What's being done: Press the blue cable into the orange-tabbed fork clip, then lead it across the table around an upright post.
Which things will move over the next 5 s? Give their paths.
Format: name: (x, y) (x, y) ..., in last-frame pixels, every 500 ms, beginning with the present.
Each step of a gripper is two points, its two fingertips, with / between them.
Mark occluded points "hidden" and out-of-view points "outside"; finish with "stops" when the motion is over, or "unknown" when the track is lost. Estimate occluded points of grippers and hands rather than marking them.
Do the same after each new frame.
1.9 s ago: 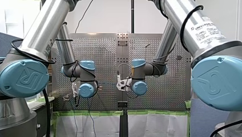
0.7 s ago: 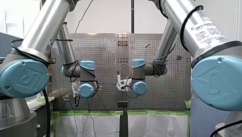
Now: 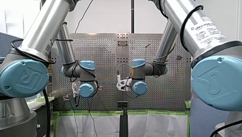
blue cable: (90, 108) (90, 108) (90, 108) (90, 108) (89, 110) (87, 112) (88, 111) (88, 109) (86, 111) (84, 113) (83, 114)
left gripper: (102, 87)/(99, 88) (102, 87)/(99, 88) (102, 87)/(99, 88) (102, 87)/(99, 88) (100, 91)/(97, 93) (100, 94)/(97, 95) (99, 90)/(97, 91) (99, 85)/(96, 87) (95, 91)/(93, 92) (92, 96)/(90, 98) (90, 99)/(88, 100)
right gripper: (126, 86)/(128, 88) (126, 86)/(128, 88) (126, 86)/(128, 88) (126, 86)/(128, 88) (126, 93)/(128, 95) (127, 104)/(129, 106) (126, 100)/(127, 102) (124, 92)/(125, 94) (125, 96)/(126, 98) (126, 100)/(128, 102) (128, 101)/(130, 103)

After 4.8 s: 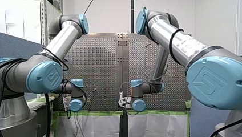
blue cable: (83, 114) (83, 113) (84, 112) (84, 112) (84, 111) (84, 111) (85, 110) (85, 110) (85, 110) stops
left gripper: (90, 99)/(88, 101) (91, 98)/(88, 100) (91, 97)/(89, 99) (91, 96)/(89, 98) (91, 95)/(89, 97) (91, 95)/(88, 96) (90, 94)/(88, 96) (89, 94)/(87, 95) (89, 96)/(87, 97) (90, 96)/(88, 98) (91, 94)/(89, 96)
right gripper: (128, 102)/(129, 104) (129, 100)/(131, 102) (131, 99)/(132, 100) (132, 98)/(134, 100) (134, 97)/(135, 99) (135, 97)/(136, 99) (136, 96)/(138, 98) stops

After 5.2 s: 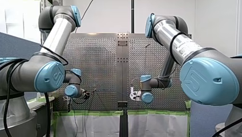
left gripper: (91, 93)/(89, 95) (93, 92)/(91, 93) (94, 91)/(92, 92) (95, 90)/(93, 92) (95, 90)/(93, 92) (96, 90)/(95, 92) (99, 89)/(97, 90) (102, 88)/(100, 89) (104, 90)/(102, 91) (105, 89)/(103, 91) (105, 89)/(104, 90)

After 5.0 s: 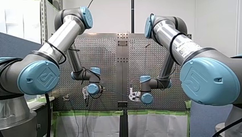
blue cable: (88, 108) (88, 108) (88, 108) (88, 107) (88, 107) (89, 107) (90, 105) (91, 100) (93, 95) (94, 92) (94, 90)
left gripper: (105, 89)/(104, 90) (105, 89)/(104, 91) (106, 91)/(104, 92) (107, 89)/(105, 91) (107, 89)/(105, 91) (107, 89)/(105, 90) (107, 85)/(105, 87) (109, 78)/(107, 79) (112, 67)/(110, 69) (114, 58)/(112, 60) (116, 50)/(114, 52)
right gripper: (137, 97)/(138, 98) (137, 97)/(138, 98) (137, 97)/(138, 98) (137, 97)/(138, 98) (137, 97)/(138, 98) (136, 96)/(138, 98) (136, 96)/(138, 98) (136, 88)/(137, 90) (135, 75)/(136, 77) (135, 63)/(137, 65) (136, 51)/(137, 53)

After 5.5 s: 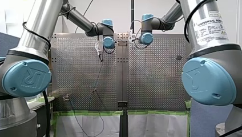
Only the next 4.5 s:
blue cable: (95, 88) (96, 85) (97, 83) (98, 82) (99, 81) (100, 81) (100, 81) stops
left gripper: (117, 42)/(115, 43) (119, 37)/(118, 38) (125, 33)/(123, 35) (130, 33)/(129, 34) (135, 33)/(133, 34) (137, 34)/(135, 36) (137, 39)/(135, 41) (137, 44)/(135, 46) (137, 49)/(135, 50) (137, 49)/(135, 51)
right gripper: (137, 39)/(138, 41) (139, 37)/(141, 39) (146, 35)/(147, 37) (153, 34)/(154, 36) (157, 35)/(159, 37) (160, 37)/(161, 39) (161, 41)/(162, 43) (162, 45)/(163, 47) (162, 50)/(163, 52) (161, 56)/(162, 58)

